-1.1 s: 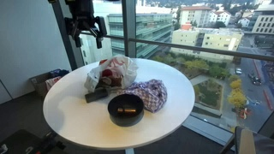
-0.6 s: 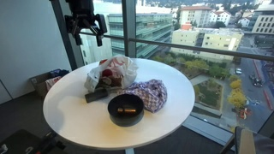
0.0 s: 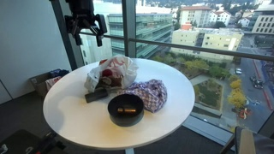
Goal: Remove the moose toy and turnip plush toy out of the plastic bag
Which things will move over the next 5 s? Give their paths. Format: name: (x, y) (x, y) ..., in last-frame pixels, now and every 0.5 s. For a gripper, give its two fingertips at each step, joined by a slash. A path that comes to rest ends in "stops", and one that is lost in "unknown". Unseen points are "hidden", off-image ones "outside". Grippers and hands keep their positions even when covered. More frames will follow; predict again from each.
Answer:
gripper: (100, 46)/(81, 46) (108, 57)/(90, 55) (125, 67)/(108, 64) (130, 76)/(115, 74) (131, 78)/(117, 76) (124, 78)/(112, 75) (112, 78)/(102, 74) (110, 85)/(99, 81) (111, 87)/(103, 85) (108, 85)/(106, 84) (108, 81)/(106, 80)

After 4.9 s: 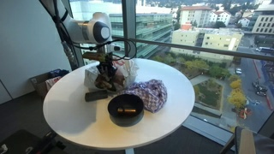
brown moose plush toy: (109, 80) (102, 71) (92, 54) (80, 45) (70, 53) (65, 74) (64, 90) (72, 92) (75, 91) stops
gripper: (110, 82)/(107, 82) (99, 71)/(97, 71) (90, 52)/(88, 52) (83, 41)/(80, 41) (69, 51)/(66, 50) (66, 74)/(63, 74) (63, 93)/(60, 92) (75, 91)/(72, 90) (83, 89)/(77, 88) (90, 76)/(76, 74) (102, 71)/(87, 71)

